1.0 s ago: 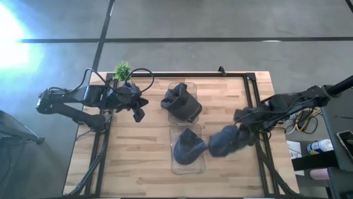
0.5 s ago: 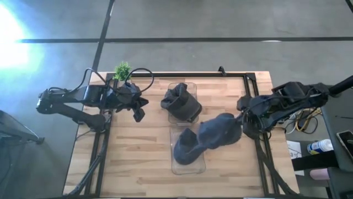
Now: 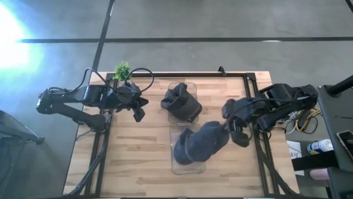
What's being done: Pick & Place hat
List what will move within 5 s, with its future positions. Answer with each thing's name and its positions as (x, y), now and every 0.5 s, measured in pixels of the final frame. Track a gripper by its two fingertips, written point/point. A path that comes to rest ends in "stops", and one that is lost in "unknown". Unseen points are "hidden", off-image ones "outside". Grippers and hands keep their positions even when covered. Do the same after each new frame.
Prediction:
blue denim baseball cap: (206, 142) (198, 149) (189, 156) (190, 150) (190, 145) stops
robot's left gripper: (148, 101)/(149, 102) (147, 101)/(148, 102) (147, 101)/(148, 102) (147, 101)/(148, 102) (147, 102)/(148, 103) (147, 102)/(148, 103) (147, 102)/(148, 103) (142, 104)/(142, 105) (130, 94)/(130, 95) (126, 90)/(126, 90) (132, 102)/(132, 102)
robot's right gripper: (221, 131)/(221, 131) (209, 139)/(209, 139) (200, 147)/(200, 147) (195, 139)/(195, 139) (199, 134)/(199, 134) (199, 133)/(199, 128) (197, 132)/(197, 124) (217, 114)/(219, 106) (235, 103)/(236, 101) (241, 91)/(241, 91) (233, 96)/(233, 96)

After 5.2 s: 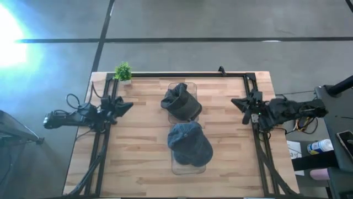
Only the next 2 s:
robot's left gripper: (135, 105)/(135, 105) (139, 110)/(139, 110) (142, 112)/(142, 112) (143, 114)/(143, 114) (143, 114)/(143, 115)
robot's right gripper: (231, 100)/(231, 100) (226, 106)/(226, 106) (228, 100)/(229, 100) (226, 102)/(226, 102) (226, 102)/(226, 102)

